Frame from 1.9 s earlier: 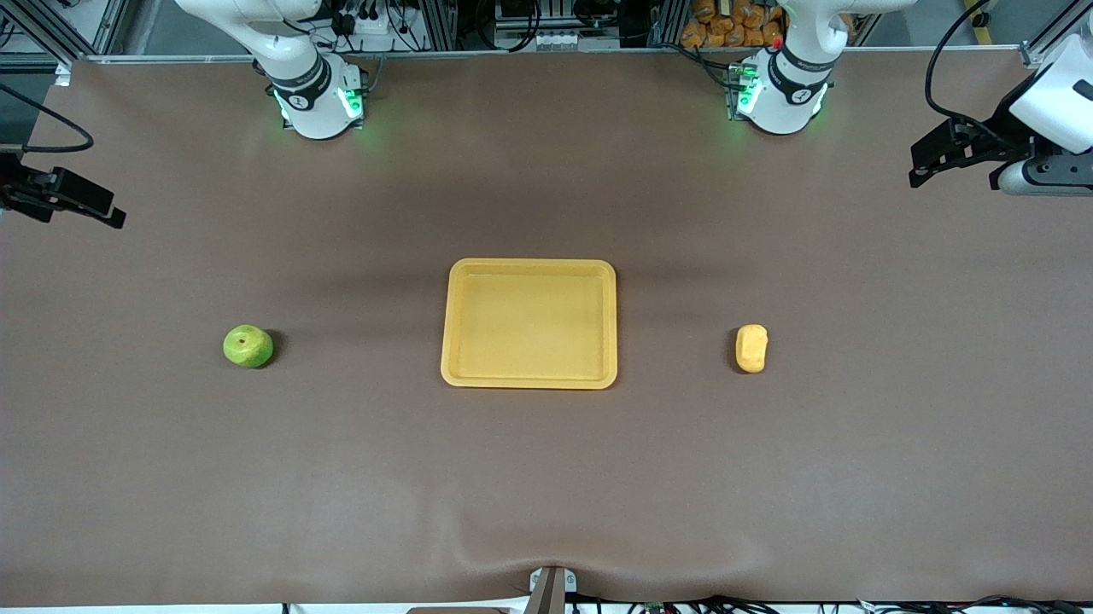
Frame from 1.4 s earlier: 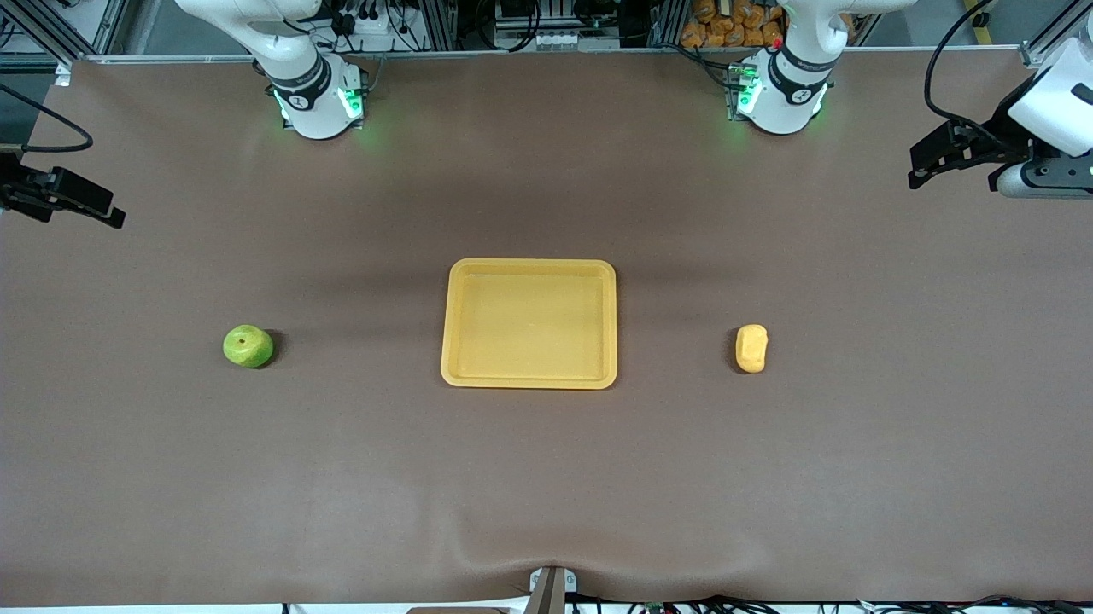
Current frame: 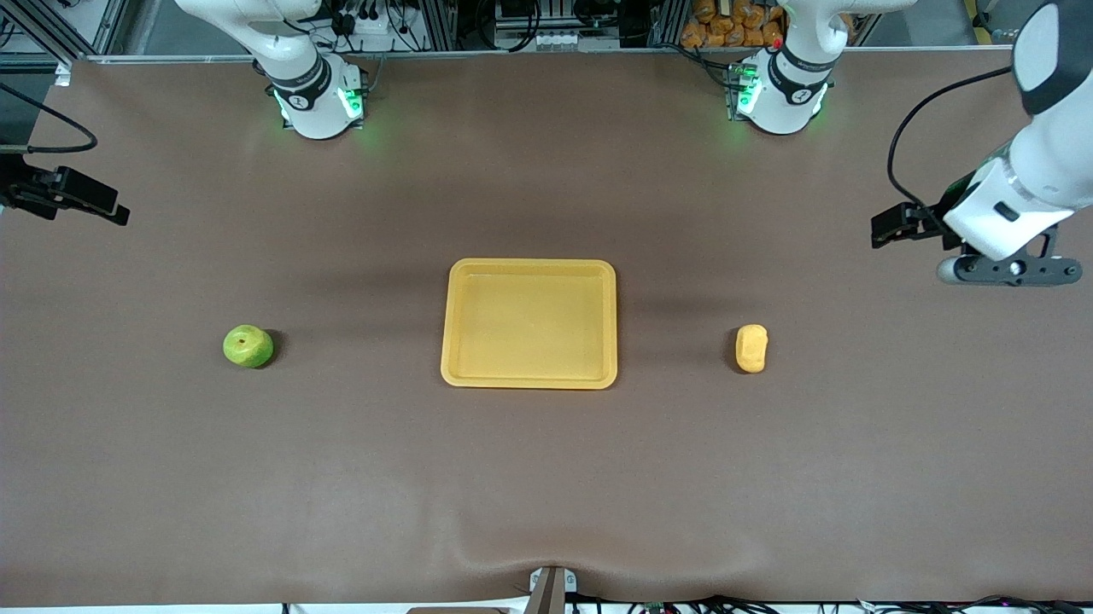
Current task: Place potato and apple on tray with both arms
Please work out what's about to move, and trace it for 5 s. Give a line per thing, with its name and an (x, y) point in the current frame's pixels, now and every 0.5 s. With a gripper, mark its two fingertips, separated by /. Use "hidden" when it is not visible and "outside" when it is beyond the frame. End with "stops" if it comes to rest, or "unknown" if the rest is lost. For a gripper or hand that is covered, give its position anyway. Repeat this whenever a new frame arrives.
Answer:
robot's left gripper: (881, 248)/(948, 249) (846, 276)/(907, 279) (817, 292)/(875, 296) (794, 308)/(848, 314) (774, 323)/(825, 330) (765, 337)/(810, 343) (755, 349)/(793, 354) (744, 352)/(780, 357) (741, 352)/(775, 357) stops
robot's right gripper: (59, 213)/(125, 218) (62, 214)/(128, 219) (69, 216)/(134, 220) (73, 216)/(138, 221) (93, 230)/(154, 235) (120, 258)/(178, 261) (144, 298)/(199, 286) (187, 313)/(234, 292) (202, 320)/(246, 299) (206, 329)/(250, 306) (200, 354)/(242, 325)

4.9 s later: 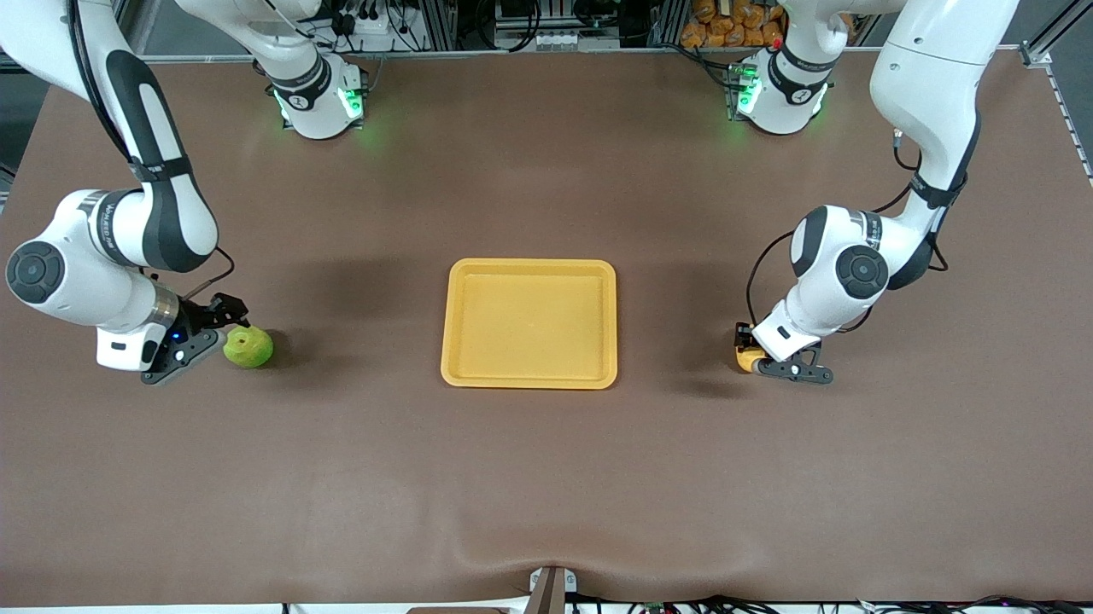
green apple: (248, 346) (249, 346) (251, 346) (254, 345) (263, 346) (258, 355) (277, 350) (331, 339) (356, 320) (376, 314) (397, 309)
yellow potato: (751, 348) (751, 350) (750, 355) (745, 355) (712, 351) (673, 339) (634, 328) (609, 324) hidden hidden hidden
robot's left gripper: (743, 352)/(767, 356) (744, 354)/(766, 357) (742, 359)/(764, 363) (737, 359)/(761, 364) (704, 356)/(728, 360) (666, 346)/(690, 349) (624, 336)/(648, 338) (601, 329)/(624, 330) (582, 326)/(605, 326) stops
robot's right gripper: (201, 353)/(243, 324) (214, 353)/(252, 323) (223, 351)/(258, 321) (228, 353)/(262, 323) (240, 354)/(270, 328) (233, 366)/(263, 336) (255, 367)/(276, 328) (320, 361)/(333, 319) (345, 338)/(349, 297) (369, 330)/(370, 289) (388, 328)/(391, 287)

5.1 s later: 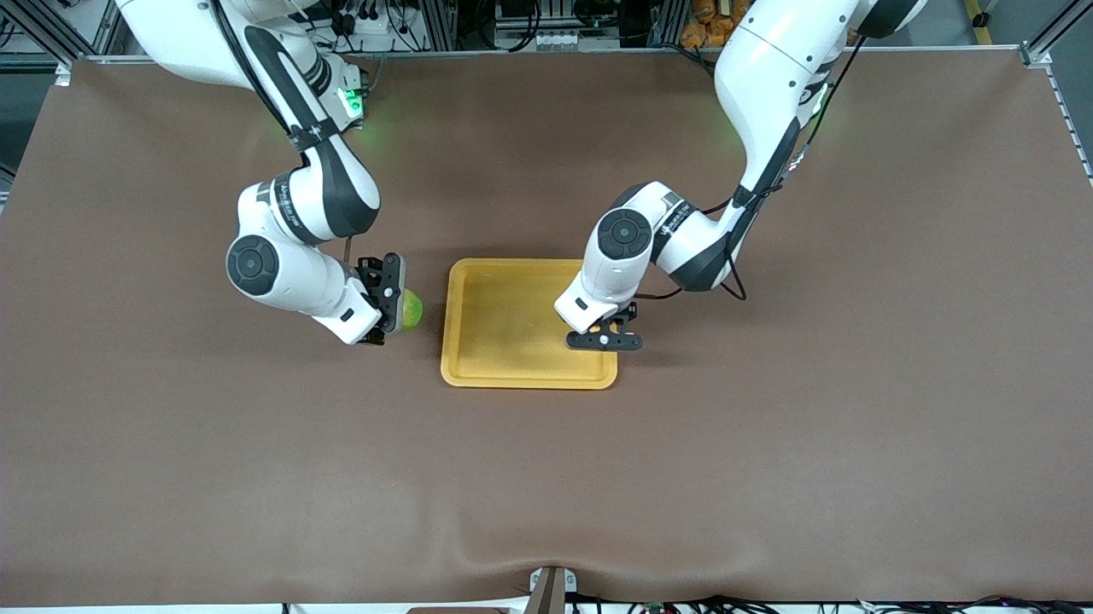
green apple: (400, 309) (427, 310) (456, 316) (466, 320) (477, 319) stops
robot's left gripper: (580, 327)/(603, 328) (581, 327)/(603, 328) (572, 327)/(611, 329) (579, 341)/(626, 341) (635, 357)/(686, 351) (716, 353)/(772, 341) (788, 322)/(850, 314) (838, 294)/(904, 286) (869, 265)/(940, 258) (888, 217)/(962, 211) (895, 193)/(970, 191)
robot's right gripper: (390, 329)/(393, 288) (419, 329)/(422, 288) (447, 334)/(449, 295) (456, 340)/(458, 302) (468, 335)/(468, 297) (467, 337)/(467, 294) (466, 339)/(467, 296) (459, 337)/(460, 294) (420, 347)/(426, 301) (331, 367)/(349, 319) (268, 381)/(305, 339)

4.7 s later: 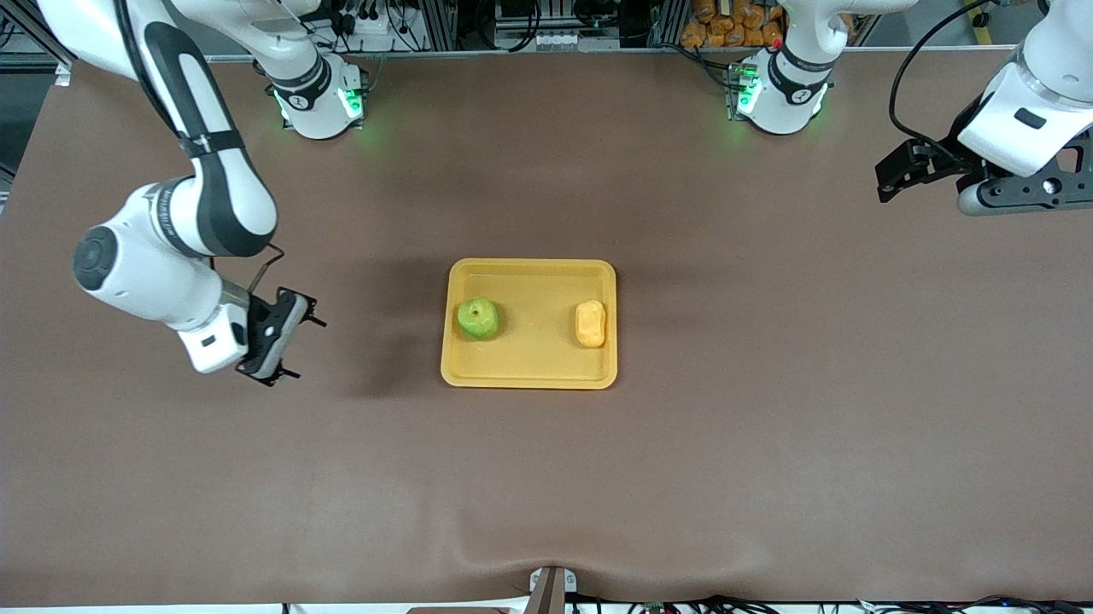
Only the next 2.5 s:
robot's left gripper: (889, 203)/(963, 197) (905, 182)/(980, 180) (903, 178)/(977, 176) stops
robot's right gripper: (296, 373)/(320, 326) (257, 377)/(299, 342) (225, 343)/(272, 322) (140, 272)/(203, 259) (71, 222)/(138, 220) (54, 218)/(120, 221)

